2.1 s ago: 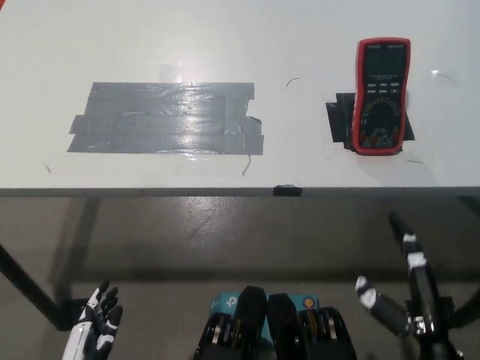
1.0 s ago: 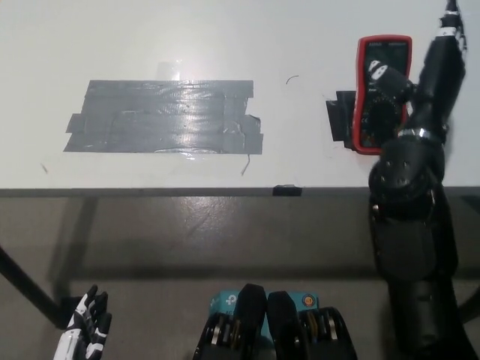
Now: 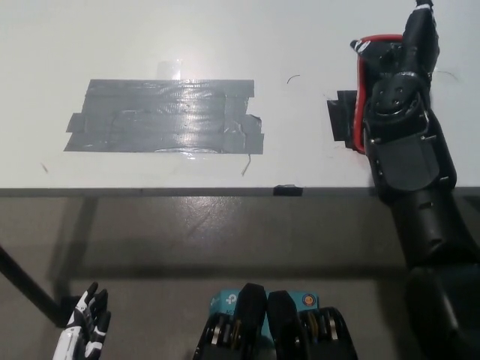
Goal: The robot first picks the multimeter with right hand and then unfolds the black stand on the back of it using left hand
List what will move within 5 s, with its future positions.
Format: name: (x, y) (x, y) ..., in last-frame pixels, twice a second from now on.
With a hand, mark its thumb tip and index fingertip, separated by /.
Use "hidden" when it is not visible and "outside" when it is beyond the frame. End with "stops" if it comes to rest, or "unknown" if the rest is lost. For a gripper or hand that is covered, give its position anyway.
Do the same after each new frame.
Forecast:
red multimeter with black stand: (381, 97) (381, 97) (380, 96) (379, 95) (379, 95) (374, 96) (367, 88) (359, 74) (368, 65) (350, 90) (344, 106)
left robot hand: (107, 313)/(95, 283) (109, 312)/(95, 283) (108, 309)/(95, 280) (108, 306)/(95, 279) (106, 301)/(95, 272) (102, 293)/(94, 265) (101, 290)/(94, 262) (101, 290)/(95, 262) (101, 290)/(95, 263) (108, 255)/(103, 209) (131, 205)/(131, 137)
right robot hand: (353, 43)/(422, 0) (347, 67)/(410, 11) (346, 64)/(406, 11) (348, 60)/(406, 12) (349, 58)/(405, 14) (340, 60)/(397, 24) (337, 48)/(391, 23) (337, 29)/(391, 11) (374, 11)/(417, 9) (377, 38)/(400, 40) (383, 54)/(387, 62)

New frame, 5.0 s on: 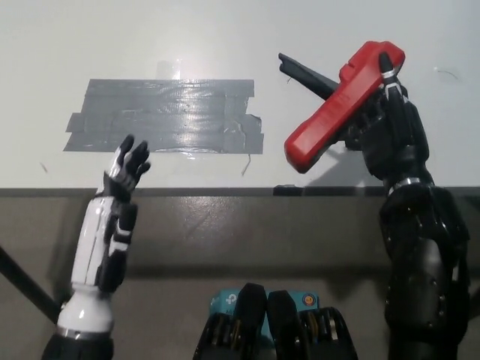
red multimeter with black stand: (344, 106) (337, 121) (342, 149) (351, 167) (356, 174) (370, 179) (382, 168) (389, 153) (393, 144) (388, 144) (391, 138)
left robot hand: (131, 205)/(131, 137) (156, 165)/(174, 71) (182, 171)/(205, 40) (203, 200)/(219, 31) (232, 237)/(229, 36) (258, 260)/(246, 60) (245, 311)/(235, 84) (236, 350)/(227, 101) (236, 358)/(211, 105) (319, 353)/(307, 120) (315, 358)/(317, 159)
right robot hand: (383, 54)/(387, 62) (385, 70)/(370, 65) (406, 87)/(358, 54) (423, 99)/(357, 51) (430, 104)/(358, 55) (451, 106)/(371, 47) (467, 93)/(380, 35) (473, 81)/(391, 32) (477, 74)/(400, 30) (473, 72)/(394, 29) (477, 67)/(400, 28)

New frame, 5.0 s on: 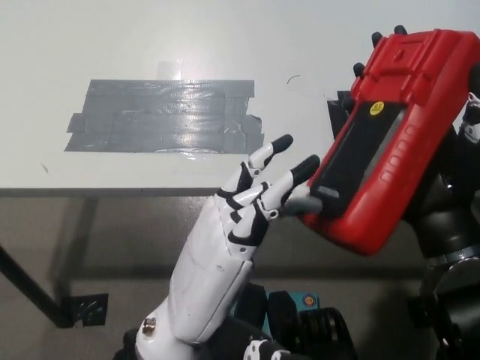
red multimeter with black stand: (391, 138) (402, 113) (408, 81) (396, 110) (381, 139) (381, 120) (390, 107) (372, 110) (341, 112) stops
left robot hand: (315, 358)/(317, 159) (306, 358)/(312, 174) (274, 358)/(271, 185) (247, 358)/(248, 211) (233, 358)/(234, 226) (226, 358)/(218, 230) (219, 358)/(201, 230) (191, 346)/(169, 220) (178, 355)/(153, 227) (173, 351)/(145, 224) (164, 294)/(141, 172)
right robot hand: (477, 67)/(400, 28) (478, 45)/(412, 15) (472, 16)/(421, 9) (426, 54)/(419, 57) (377, 89)/(406, 90) (362, 74)/(399, 63) (360, 66)/(402, 40) (336, 79)/(373, 42) (310, 76)/(354, 28) (306, 2)/(377, 0) (329, 16)/(423, 0)

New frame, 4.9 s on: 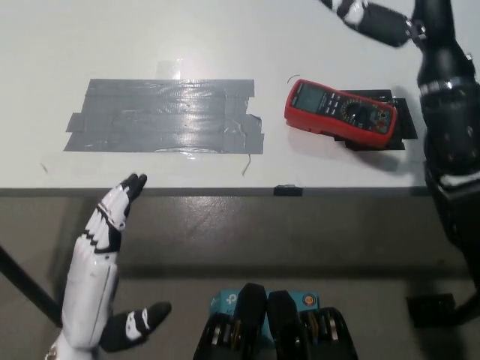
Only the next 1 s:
left robot hand: (169, 307)/(144, 177) (145, 245)/(130, 153) (106, 244)/(102, 193)
right robot hand: (319, 0)/(417, 0) (365, 78)/(446, 0) (351, 213)/(400, 147)

